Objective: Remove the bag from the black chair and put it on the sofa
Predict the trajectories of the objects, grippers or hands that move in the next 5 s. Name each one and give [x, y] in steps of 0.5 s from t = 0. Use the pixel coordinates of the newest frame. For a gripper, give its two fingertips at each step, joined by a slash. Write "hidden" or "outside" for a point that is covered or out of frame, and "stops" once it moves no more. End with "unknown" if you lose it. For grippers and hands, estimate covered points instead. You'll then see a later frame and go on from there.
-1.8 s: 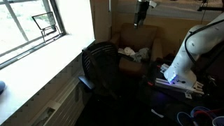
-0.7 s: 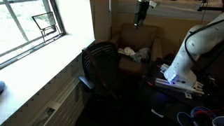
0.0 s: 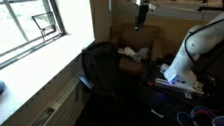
gripper: [141, 27]/[137, 31] [121, 33]/[119, 37] [110, 33]/[109, 38] [102, 44]/[104, 49] [102, 46]/[104, 51] [113, 49]/[117, 53] [115, 51]/[122, 54] [119, 49]/[126, 51] [124, 39]/[131, 39] [119, 41]/[127, 41] [118, 41]/[126, 41]

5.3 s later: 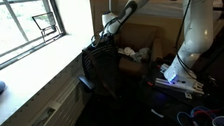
dark backpack: [106, 74] [106, 74] [106, 74] [106, 74] [106, 74] [106, 74] [105, 67] [109, 54] [114, 40] [123, 34] [133, 35]
brown belt: [100, 74] [100, 74] [100, 74] [100, 74] [100, 74] [100, 74] [98, 75] [96, 75] [94, 75] stops
gripper: [107, 48]/[115, 48] [98, 53]/[107, 53] [99, 52]/[107, 54] [101, 53]/[106, 54] [104, 53]/[105, 53] [104, 53]/[105, 53] [101, 42]/[102, 42] [103, 25]/[103, 25] [113, 3]/[114, 3] [119, 1]/[120, 1] [137, 4]/[137, 4]

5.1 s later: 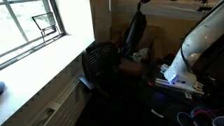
dark backpack: [134, 35] [135, 37] [135, 40] [137, 41] [135, 40] [133, 38] [127, 35] [111, 30] [97, 23] [96, 23] [99, 25]
gripper: [139, 5]/[139, 5] [138, 8]/[139, 9] [140, 18]/[140, 18] [143, 20]/[143, 20] [139, 17]/[139, 18] [137, 15]/[137, 15] [127, 13]/[127, 13] [101, 3]/[100, 3] outside outside outside

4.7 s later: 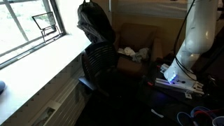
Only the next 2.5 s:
dark backpack: [97, 23] [102, 26] [115, 30] [117, 35] [116, 41] [114, 47]
gripper: outside outside [117, 3]/[117, 3] [123, 5]/[123, 5] [133, 13]/[130, 11] [153, 18]/[147, 15]

